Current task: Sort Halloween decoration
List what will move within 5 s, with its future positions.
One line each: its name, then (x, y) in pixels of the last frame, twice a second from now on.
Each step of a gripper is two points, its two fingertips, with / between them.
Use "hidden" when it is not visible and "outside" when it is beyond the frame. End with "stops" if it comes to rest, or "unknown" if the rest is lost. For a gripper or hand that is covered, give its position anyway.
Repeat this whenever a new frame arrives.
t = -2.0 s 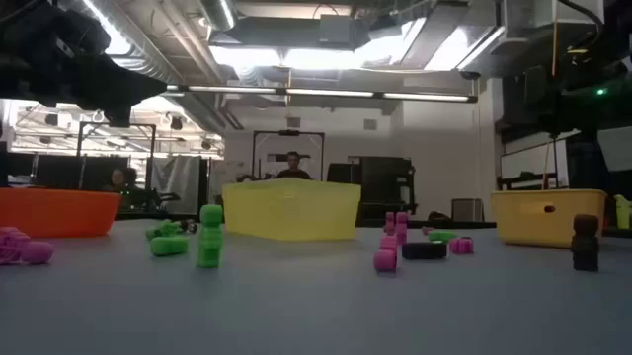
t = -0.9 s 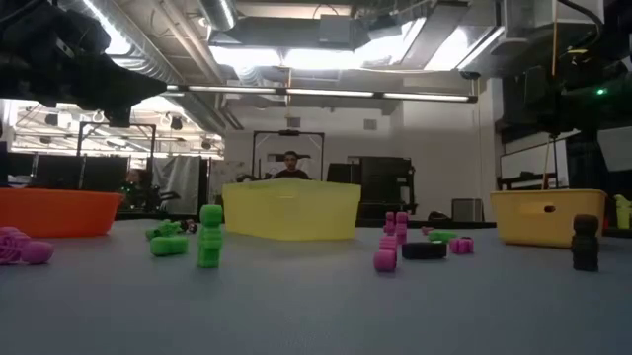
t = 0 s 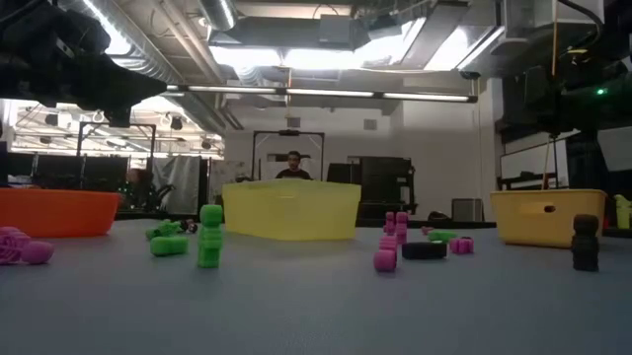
pink toy figure: (390, 224) (390, 224) (390, 224) (390, 224) (390, 224) (390, 224) (390, 224) (390, 224) (390, 224) (389, 223) (378, 208)
robot's right gripper: (503, 119)/(503, 119) (500, 118)/(500, 118) (500, 95)/(500, 95) (494, 84)/(488, 98) (468, 55)/(468, 71) (410, 131)/(415, 131) (402, 203)/(400, 199) (385, 218)/(384, 212) (385, 232)/(384, 225) (384, 229)/(383, 226) (374, 217)/(374, 216)

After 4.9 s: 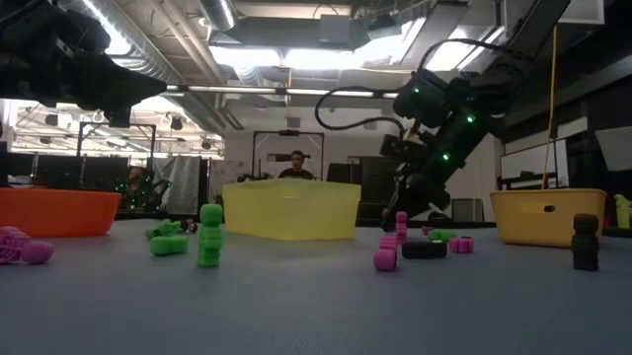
pink toy figure: (387, 220) (343, 160) (325, 134) (323, 131) hidden hidden hidden hidden hidden hidden hidden
black toy figure: (424, 250) (424, 250) (424, 250) (424, 250) (424, 250) (424, 250) (424, 250) (424, 250) (420, 250) (423, 225) (483, 170)
robot's right gripper: (381, 225)/(381, 224) (337, 162)/(338, 162) (319, 133)/(318, 135) (319, 132)/(318, 136) (314, 123)/(310, 130) (331, 96)/(313, 107) (423, 170)/(385, 176) (441, 256)/(402, 252) (427, 260)/(410, 257) (423, 238)/(415, 237) (492, 158)/(484, 159)

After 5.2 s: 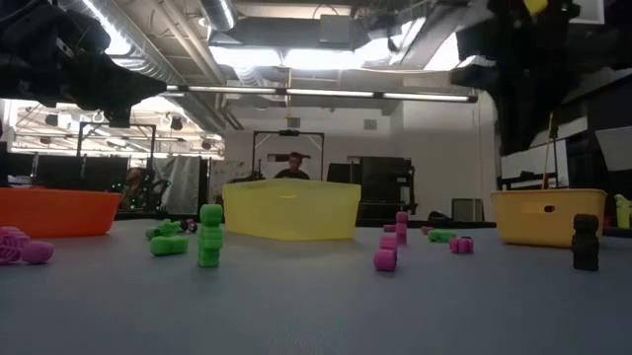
black toy figure: (512, 146) (538, 147) hidden hidden hidden hidden hidden hidden hidden hidden hidden
green toy figure: (210, 236) (210, 236) (210, 236) (210, 236) (210, 236) (210, 236) (210, 236) (210, 236) (210, 236) (215, 219) (226, 179)
robot's left gripper: (164, 85)/(164, 85) (164, 85)/(164, 85) (169, 47)/(162, 34) (196, 29)/(181, 11) (234, 23)/(208, 4) (289, 109)/(263, 97) (248, 184)/(215, 179) (239, 188)/(203, 183) (229, 248)/(192, 252) (220, 248)/(206, 249) (229, 205)/(224, 204)
robot's right gripper: (519, 150)/(512, 150) (543, 149)/(533, 147) (552, 151)/(521, 145) (552, 151)/(521, 145) (552, 151)/(521, 145) (552, 151)/(521, 145) (551, 151)/(520, 145) (551, 151)/(520, 145) (549, 152)/(518, 145) (544, 153)/(514, 146) (504, 152)/(479, 145)

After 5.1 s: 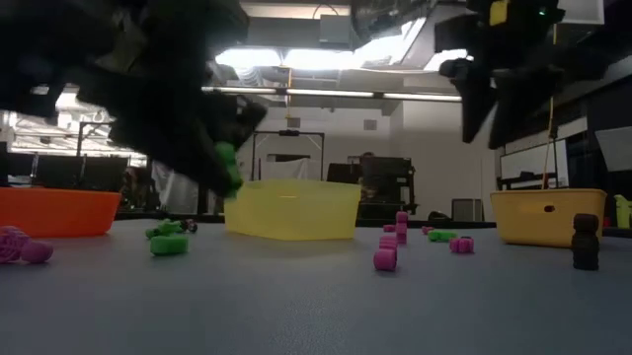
green toy figure: (228, 171) (175, 112) hidden hidden hidden hidden hidden hidden hidden hidden hidden
pink toy figure: (461, 246) (461, 246) (461, 246) (461, 246) (461, 246) (462, 246) (467, 247) (384, 179) (315, 124) hidden hidden
robot's left gripper: (232, 178)/(228, 178) (177, 128)/(175, 128) (89, 175)/(87, 176) (83, 183)/(80, 185) (90, 182)/(83, 186) (95, 182)/(89, 185) (98, 182)/(92, 185) (106, 181)/(101, 182) (148, 165)/(146, 160) (153, 149)/(145, 135) (48, 221)/(7, 213)
robot's right gripper: (489, 149)/(465, 143) (459, 124)/(435, 129) (448, 109)/(424, 119) (449, 110)/(424, 119) (477, 158)/(438, 164) (486, 256)/(444, 246) (476, 259)/(465, 256) (389, 178)/(382, 176) (306, 130)/(303, 125) (310, 145)/(304, 133) (311, 146)/(304, 134)

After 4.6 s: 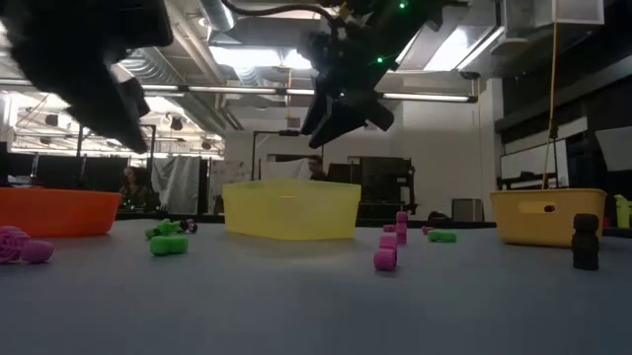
pink skeleton toy: (20, 248) (20, 248) (20, 248) (20, 243) (45, 222) (237, 148) (301, 150) (303, 159) hidden hidden hidden
robot's left gripper: (138, 152)/(125, 136) (36, 241)/outside (28, 265)/outside (10, 268)/outside (48, 229)/(42, 228) (258, 146)/(257, 144) (312, 153)/(313, 152) (310, 163)/(311, 163) (302, 164)/(309, 164) stops
robot's right gripper: (311, 146)/(304, 133) (311, 146)/(304, 134) (313, 147)/(306, 135) (313, 147)/(306, 135) (332, 132)/(324, 119) (406, 86)/(392, 77) (503, 66)/(475, 70) (525, 83)/(491, 89) (535, 112)/(500, 120) (556, 94)/(509, 112) (614, 166)/(546, 172)

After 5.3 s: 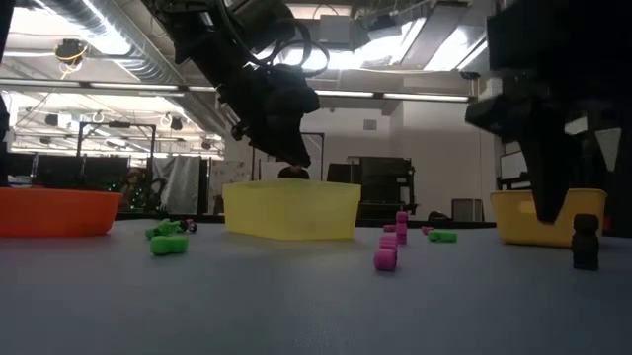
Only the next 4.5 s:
black toy figure: (586, 243) (586, 243) (579, 242) (585, 224) (546, 151) (535, 153) (536, 165) (539, 177) hidden hidden
robot's right gripper: (620, 234)/(549, 225) (611, 270)/(543, 252) (588, 264)/(560, 257) (593, 244)/(571, 239) (532, 148)/(525, 146) (542, 178)/(535, 175) (537, 182)/(531, 179) (542, 185)/(523, 176) (545, 186)/(520, 175) (540, 165)/(515, 156)

